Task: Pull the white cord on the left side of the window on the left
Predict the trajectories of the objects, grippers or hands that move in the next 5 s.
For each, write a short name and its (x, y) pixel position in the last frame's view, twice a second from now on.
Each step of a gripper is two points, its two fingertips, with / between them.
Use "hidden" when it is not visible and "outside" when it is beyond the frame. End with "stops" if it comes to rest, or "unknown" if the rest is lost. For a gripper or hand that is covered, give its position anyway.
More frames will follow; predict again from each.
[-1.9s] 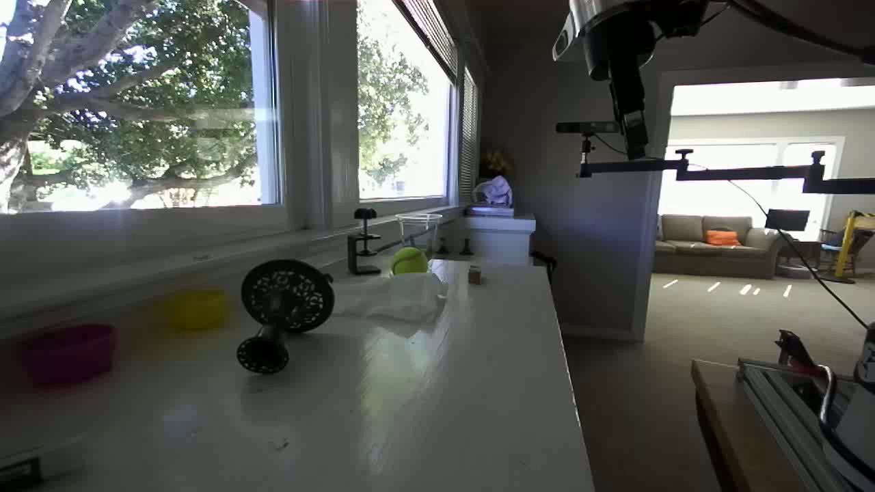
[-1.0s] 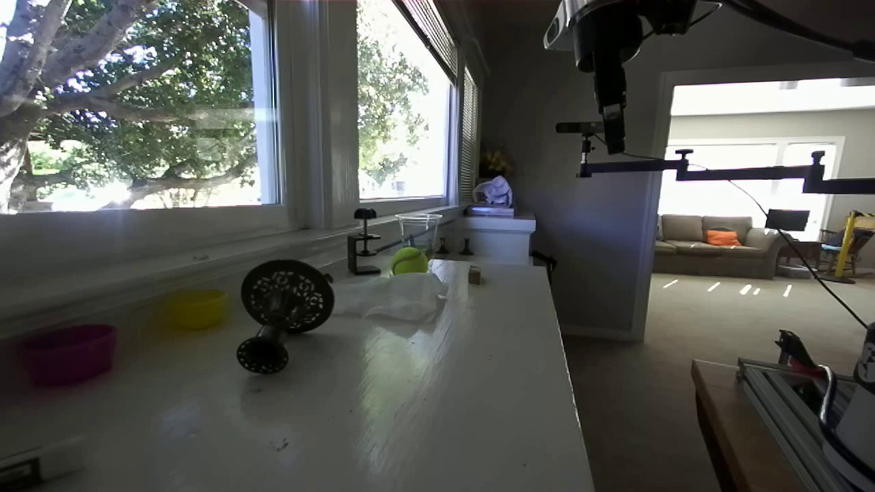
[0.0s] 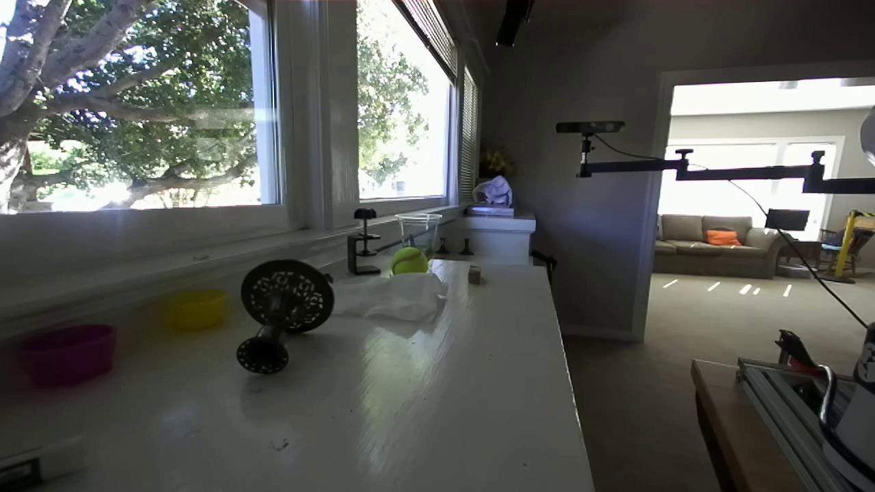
gripper: (504, 47)/(496, 3) (505, 51)/(496, 7) (439, 2)/outside outside outside outside outside outside outside outside outside

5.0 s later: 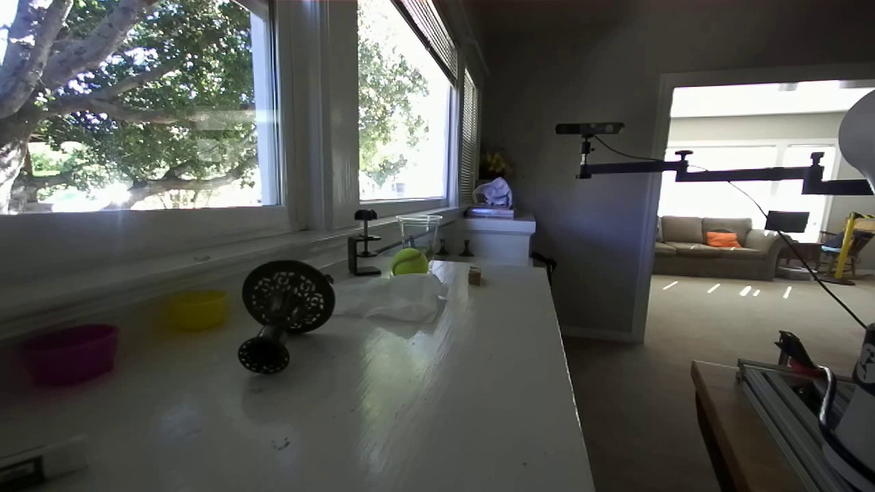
white blind cord: hidden hidden hidden hidden hidden hidden (123, 184) (218, 168) (259, 156) (263, 148) (267, 148)

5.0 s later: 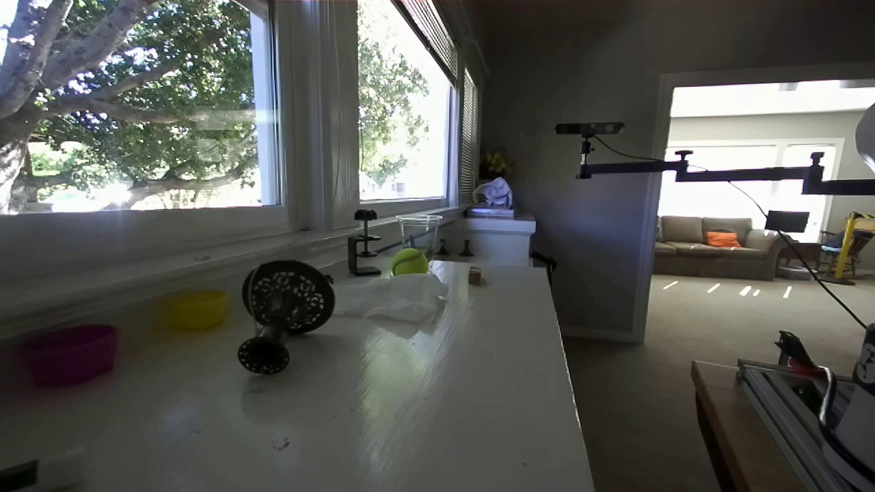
white blind cord: (267, 148) (265, 137) (254, 119) (257, 111) (310, 114) (342, 104) (334, 91) (326, 78) (173, 33) hidden hidden
white slatted window blind: hidden hidden hidden hidden hidden hidden hidden hidden (287, 14) (262, 22) (238, 30)

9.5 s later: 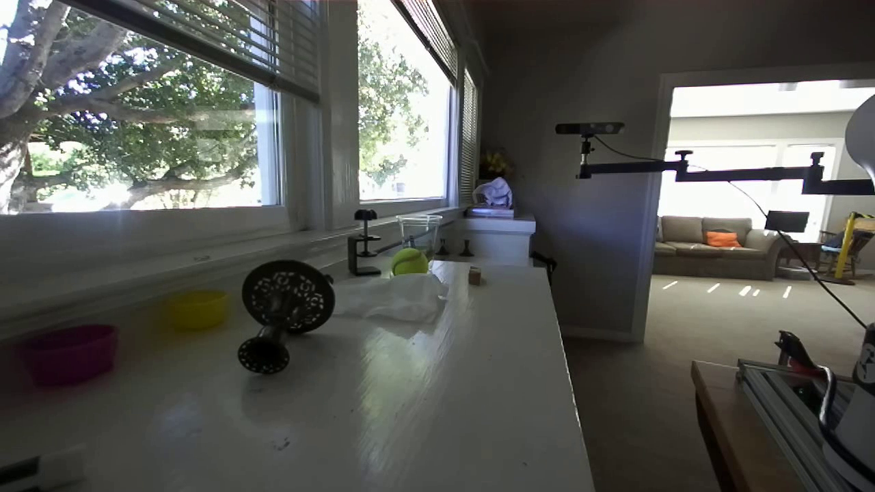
white blind cord: hidden hidden hidden hidden hidden hidden hidden hidden (93, 38) (215, 37) (288, 43)
gripper: outside outside outside outside outside outside outside outside outside (212, 29)/(211, 28) (285, 43)/(284, 42)

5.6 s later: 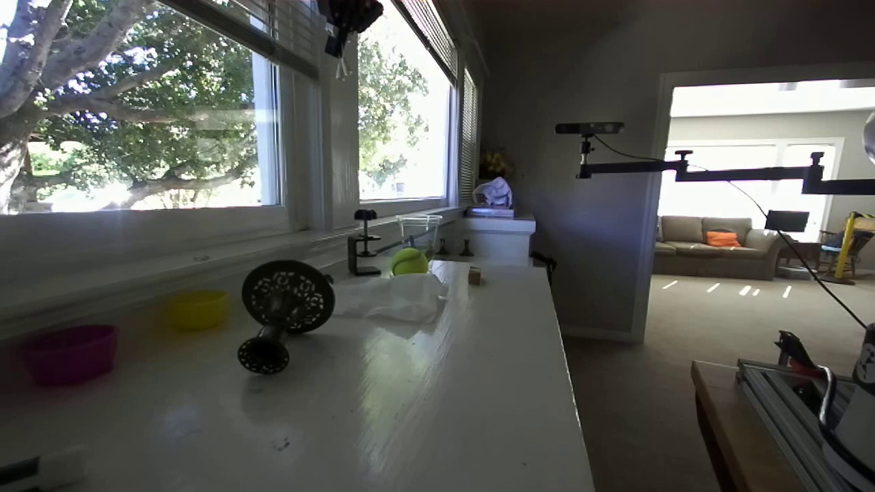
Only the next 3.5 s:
white blind cord: (336, 52) (345, 47) (339, 26) hidden hidden hidden hidden hidden
white slatted window blind: (257, 26) (257, 26) (203, 56) (161, 97) (158, 120) (157, 127) stops
gripper: (333, 55)/(332, 55) (348, 62)/(347, 62) outside outside outside outside outside outside

